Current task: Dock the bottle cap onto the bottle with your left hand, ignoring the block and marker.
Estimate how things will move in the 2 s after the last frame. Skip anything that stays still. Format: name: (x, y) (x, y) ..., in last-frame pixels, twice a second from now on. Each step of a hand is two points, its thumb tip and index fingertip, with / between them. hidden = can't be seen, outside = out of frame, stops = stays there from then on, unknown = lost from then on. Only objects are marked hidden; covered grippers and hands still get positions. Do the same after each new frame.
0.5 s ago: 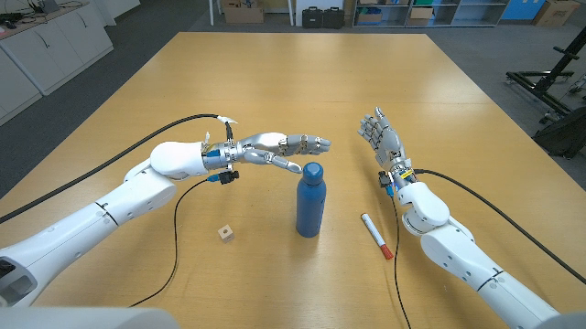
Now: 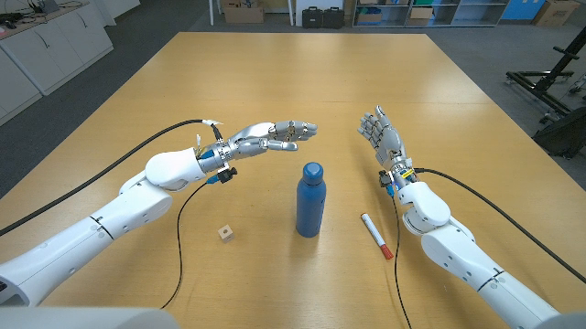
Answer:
left robot hand: (297, 147)/(316, 127) (279, 124)/(289, 112) (259, 112)/(266, 104) (243, 101)/(253, 99) (233, 96)/(243, 97)

